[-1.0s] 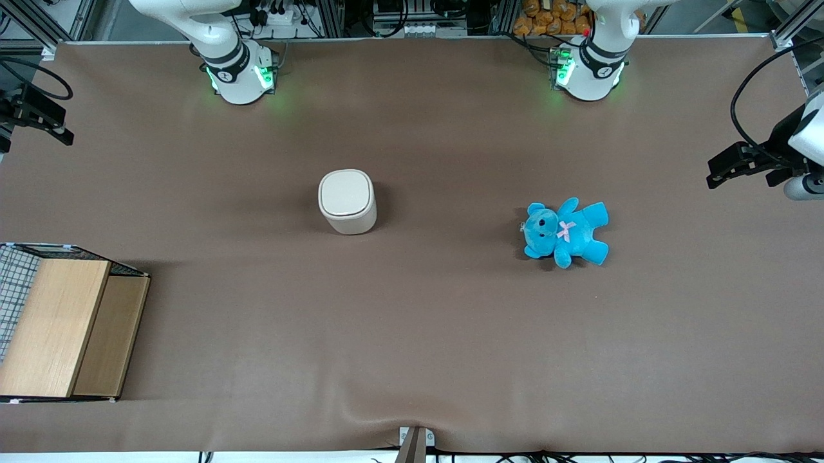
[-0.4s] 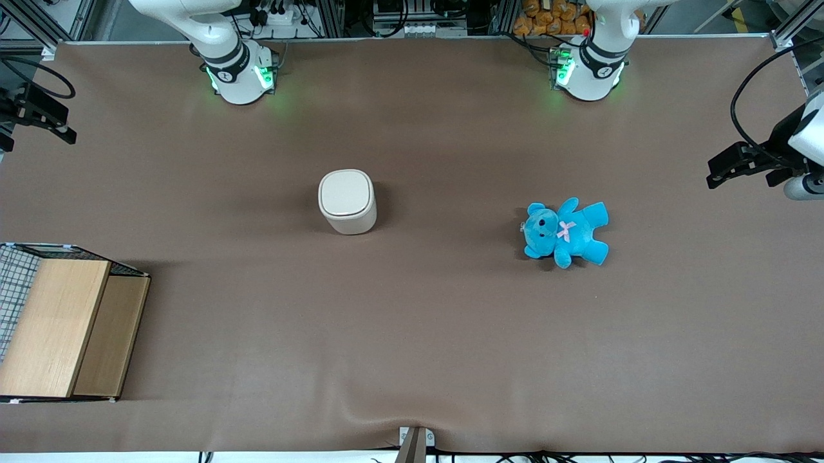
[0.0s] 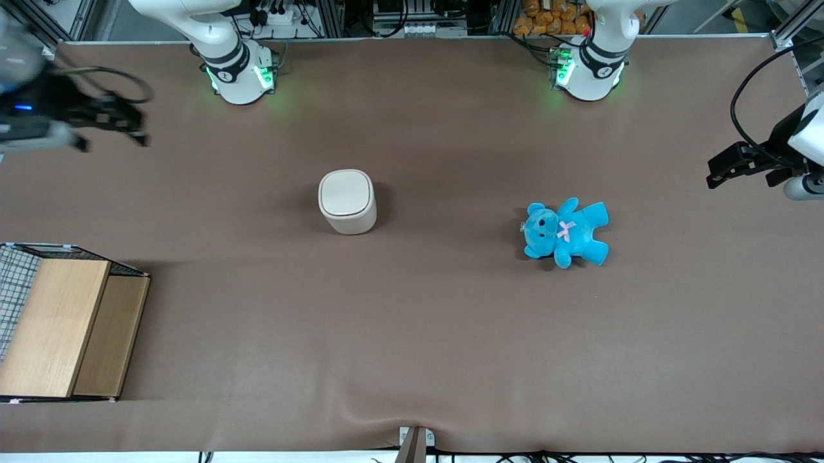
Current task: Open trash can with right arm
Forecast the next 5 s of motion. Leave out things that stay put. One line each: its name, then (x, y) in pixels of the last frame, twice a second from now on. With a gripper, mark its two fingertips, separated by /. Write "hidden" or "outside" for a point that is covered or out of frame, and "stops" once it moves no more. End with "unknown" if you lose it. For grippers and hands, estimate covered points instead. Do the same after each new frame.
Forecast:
gripper: (94, 148)/(148, 143) (216, 175)/(255, 169) (299, 184)/(301, 184) (316, 190)/(316, 190) (324, 194)/(324, 194) (326, 196)/(326, 196) (327, 197)/(328, 197) (302, 187)/(324, 190) (189, 182)/(238, 186) (96, 172)/(150, 170) (52, 165)/(109, 160)

